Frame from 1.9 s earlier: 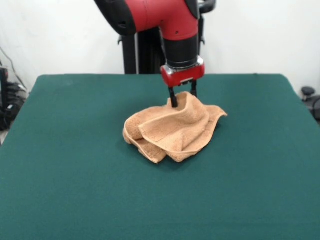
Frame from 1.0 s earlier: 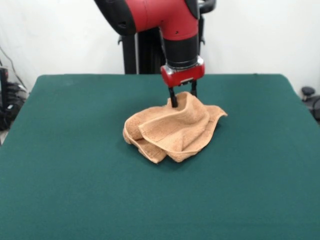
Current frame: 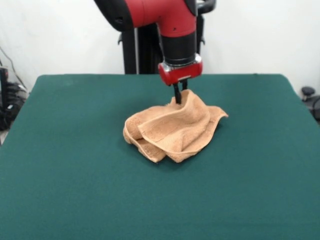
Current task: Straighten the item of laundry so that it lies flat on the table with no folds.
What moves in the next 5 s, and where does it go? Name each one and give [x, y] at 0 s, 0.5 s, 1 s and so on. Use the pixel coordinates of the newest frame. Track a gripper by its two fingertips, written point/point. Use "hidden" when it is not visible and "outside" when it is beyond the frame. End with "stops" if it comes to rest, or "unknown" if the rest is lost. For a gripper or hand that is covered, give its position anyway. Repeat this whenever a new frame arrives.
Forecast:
orange towel: [174, 127] [173, 122] [174, 116] [178, 105] [181, 98] [174, 99] [162, 109] [162, 116] [163, 121] [163, 125] [160, 127]
gripper: [184, 102]/[184, 102] [182, 87]/[182, 87] [191, 67]/[191, 67] [195, 56]/[195, 56] [200, 46]/[200, 46] [182, 47]/[182, 47] [152, 55]/[152, 55] [142, 74]/[142, 74] [140, 87]/[140, 87] [136, 98]/[136, 98] [124, 97]/[124, 97]

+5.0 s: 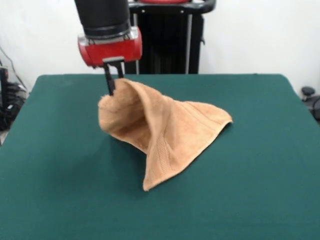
orange towel: [160, 127] [123, 133] [105, 142] [99, 156] [100, 174] [102, 182] [99, 167] [98, 107] [138, 69] [166, 51] [158, 51]
gripper: [126, 98]/[126, 98] [96, 79]/[96, 79] [76, 83]/[76, 83] [65, 98]/[65, 98] [63, 134]/[63, 134] [66, 162]/[66, 162] [63, 132]/[63, 132] [77, 44]/[77, 44] outside outside outside

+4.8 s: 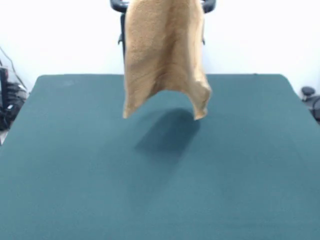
orange towel: [165, 46] [147, 58] [117, 89] [100, 118] [98, 132] [92, 143] [80, 153] [64, 166] [57, 182] [55, 192] [51, 163]
gripper: outside outside [85, 32]/[85, 32] [60, 73]/[60, 73] [56, 91]/[56, 91] [54, 104]/[54, 104] [32, 110]/[32, 110] [9, 122]/[9, 122] outside outside outside

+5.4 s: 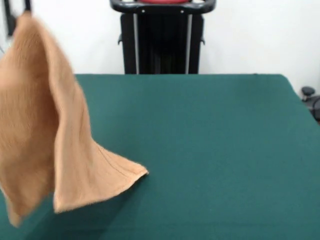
orange towel: [46, 133] [104, 57] [121, 48] [80, 65] [27, 88] [22, 135] [30, 130] [10, 145] [1, 236] [1, 238] [24, 146]
gripper: [30, 36]/[30, 36] outside outside outside outside outside outside outside outside outside outside

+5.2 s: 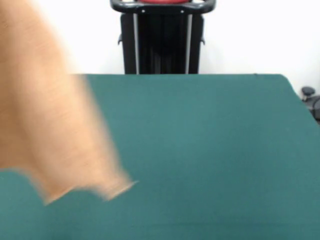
orange towel: [35, 100] [122, 62] [18, 43] [47, 62] [11, 106] [7, 163] [46, 124] [86, 130] [66, 130] [46, 124] [50, 116]
gripper: outside outside outside outside outside outside outside [26, 11]/[26, 11] [8, 24]/[8, 24] outside outside

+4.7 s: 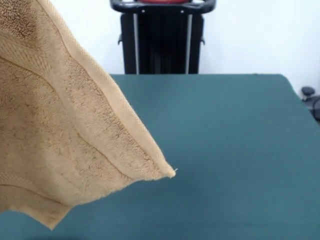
orange towel: [38, 120] [58, 113] [51, 108] [71, 100] [95, 88] [84, 90] [40, 84] [32, 86] [26, 96] [18, 105] [18, 110]
gripper: outside outside [2, 16]/[2, 16] outside outside outside outside outside outside outside outside

